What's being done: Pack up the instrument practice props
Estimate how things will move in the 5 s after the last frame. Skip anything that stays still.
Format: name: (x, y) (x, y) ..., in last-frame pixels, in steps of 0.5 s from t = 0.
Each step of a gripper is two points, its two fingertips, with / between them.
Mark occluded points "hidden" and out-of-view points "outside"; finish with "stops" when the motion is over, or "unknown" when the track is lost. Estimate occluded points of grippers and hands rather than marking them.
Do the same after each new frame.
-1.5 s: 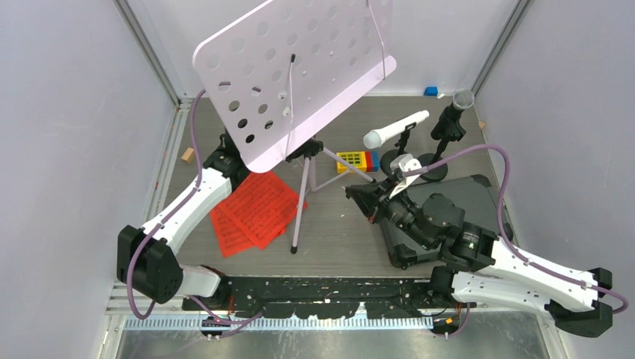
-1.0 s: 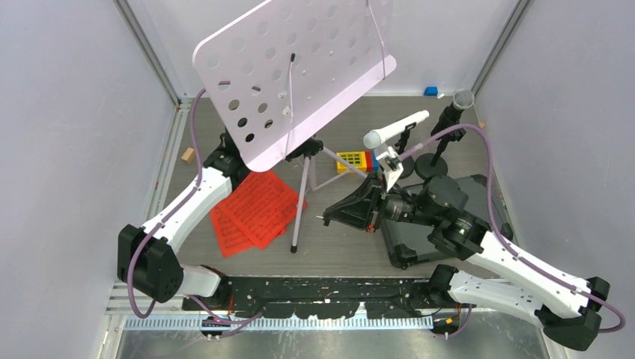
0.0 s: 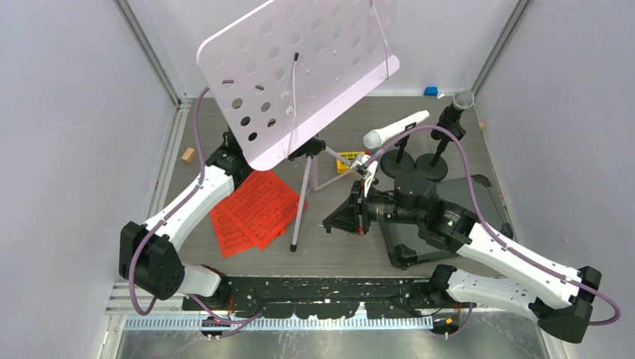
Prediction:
small black thumb screw: (325, 227) (332, 232) (339, 237) (345, 242) stops
robot's left gripper: (319, 138)/(321, 143) (320, 137)/(322, 142) (321, 137)/(323, 141) (322, 136)/(325, 141) (323, 136)/(325, 140) (321, 133)/(328, 145) (320, 132)/(329, 147) (309, 134)/(326, 156) (288, 152)/(308, 176) (281, 170)/(302, 190) (281, 168)/(302, 188)
robot's right gripper: (325, 220)/(326, 220) (335, 221)/(336, 221) (334, 229)/(335, 228) (330, 232)/(342, 228) (331, 224)/(350, 216) (329, 208)/(349, 200) (341, 199)/(363, 191) (345, 189)/(368, 178) (326, 157)/(347, 148) (308, 139)/(324, 129) (308, 128)/(312, 125)

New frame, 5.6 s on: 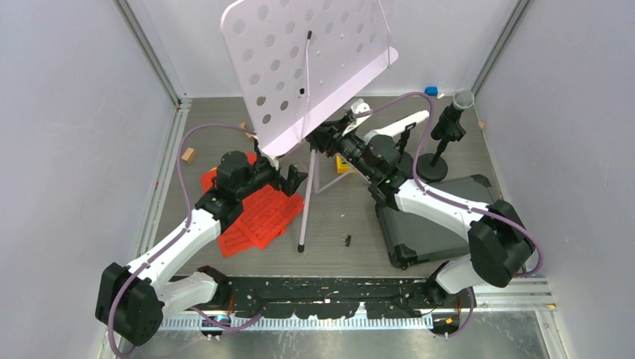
lilac perforated music stand: (307, 77) (307, 79) (305, 87) (303, 91) (302, 94) (303, 94) (302, 93) (302, 92) (305, 91) (308, 88) (309, 85)
robot's left gripper: (286, 154)/(307, 174) (294, 150)/(313, 173) (293, 150)/(313, 171) (300, 157)/(313, 174) (301, 173)/(312, 185) (311, 185)/(313, 187) (311, 185)/(313, 187) (311, 184)/(313, 187) (311, 180)/(313, 183) (314, 173)/(316, 175) (317, 167)/(319, 169)
robot's right gripper: (307, 127)/(312, 124) (306, 129)/(311, 125) (305, 134)/(310, 130) (304, 136)/(309, 132) (304, 138)/(309, 134) (305, 137)/(311, 133) (304, 135)/(315, 126) (308, 117)/(312, 114) (309, 117)/(313, 113) (313, 115)/(318, 112) (312, 121)/(317, 117)

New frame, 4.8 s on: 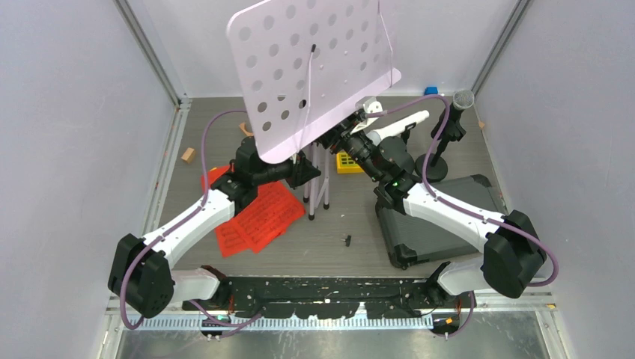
lilac perforated music stand: (311, 82) (308, 89) (305, 95) (302, 98) (292, 89) (283, 79) (286, 88) (293, 100) (300, 111) (303, 118) (305, 125)
robot's left gripper: (317, 166)/(319, 169) (316, 165)/(323, 174) (293, 149)/(314, 168) (307, 145)/(326, 164) (320, 150)/(329, 160) (310, 157)/(320, 164) (301, 172)/(311, 176) (301, 178)/(312, 180) stops
robot's right gripper: (311, 120)/(316, 117) (311, 122)/(316, 118) (305, 132)/(310, 128) (305, 134)/(310, 130) (308, 130)/(313, 126) (297, 127)/(303, 124) (293, 138)/(299, 137) (296, 143)/(302, 142) (299, 147)/(304, 146) (305, 146)/(311, 146) (303, 150)/(309, 150)

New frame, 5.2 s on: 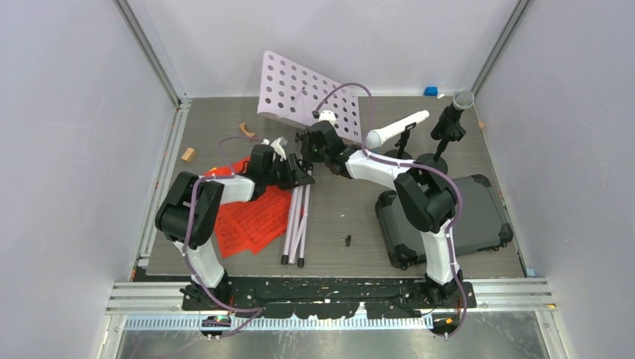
robot's left gripper: (303, 182)/(312, 179) (300, 181)/(308, 176) (297, 178)/(312, 170) (285, 168)/(306, 162) (264, 149)/(290, 147) (240, 169)/(269, 168) (276, 161)/(302, 166) (356, 111)/(378, 127) (371, 132)/(391, 146) (383, 136)/(400, 145) (386, 136)/(396, 142)
robot's right gripper: (304, 149)/(309, 149) (307, 124)/(316, 123) (315, 115)/(324, 114) (323, 117)/(331, 116) (334, 118)/(350, 114) (358, 151)/(386, 147) (400, 175)/(435, 180) (427, 179)/(462, 189) (428, 188)/(461, 198) (432, 191)/(464, 202) (430, 194)/(463, 204)

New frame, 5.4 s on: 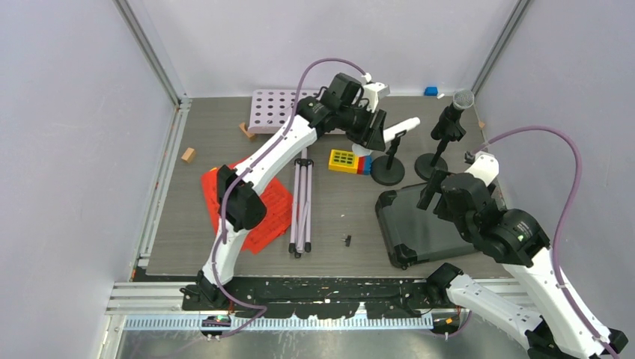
white microphone: (386, 137) (361, 153) (349, 155) (342, 157) (341, 156) (339, 156) (338, 157) (336, 155) (326, 159) (307, 170) (283, 184)
black round-base microphone stand: (389, 164) (364, 180) (354, 181) (349, 182) (348, 183) (347, 183) (347, 182) (345, 180) (344, 179) (358, 172) (367, 168)
yellow, red and blue toy block: (349, 163) (335, 161) (334, 158) stops
robot's left gripper: (374, 141)/(384, 147) (349, 158)/(360, 164) (332, 164)/(343, 169) (331, 163)/(343, 168) (331, 163)/(343, 168) (329, 161)/(343, 166) (333, 164)/(345, 168) (333, 161)/(342, 163) (321, 163)/(329, 166) (301, 173)/(310, 176) (272, 188)/(282, 189)
robot's right gripper: (423, 193)/(455, 202) (390, 188)/(417, 191) (355, 173)/(377, 166) (344, 163)/(365, 154) (346, 158)/(355, 154) (345, 157)/(351, 154) (345, 158)/(351, 155) (347, 153)/(353, 151) (343, 152)/(350, 150) (372, 141)/(379, 140) (373, 142)/(380, 141)

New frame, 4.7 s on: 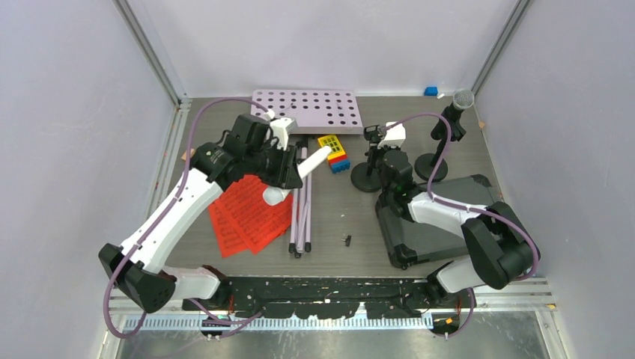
white microphone: (297, 177) (273, 189) (263, 194) (264, 199) stops
black microphone with silver head: (453, 113) (453, 113) (453, 113) (453, 113) (453, 113) (453, 113) (453, 113) (453, 113) (455, 112) (455, 107) (470, 65)
black round-base microphone stand: (436, 157) (436, 157) (436, 157) (436, 157) (436, 157) (436, 157) (436, 157) (436, 157) (435, 156) (434, 151) (437, 112)
robot's left gripper: (291, 180)/(301, 183) (261, 196)/(271, 196) (257, 201)/(267, 199) (257, 207)/(270, 205) (247, 199)/(269, 194) (242, 182)/(265, 177) (242, 188)/(266, 183) stops
robot's right gripper: (373, 141)/(380, 140) (371, 143)/(379, 142) (366, 148)/(375, 146) (362, 151)/(385, 146) (394, 135)/(420, 138) (440, 138)/(468, 151) (455, 131)/(484, 140) (444, 124)/(471, 129) (444, 123)/(460, 125) (443, 120)/(459, 122) (451, 79)/(469, 78)

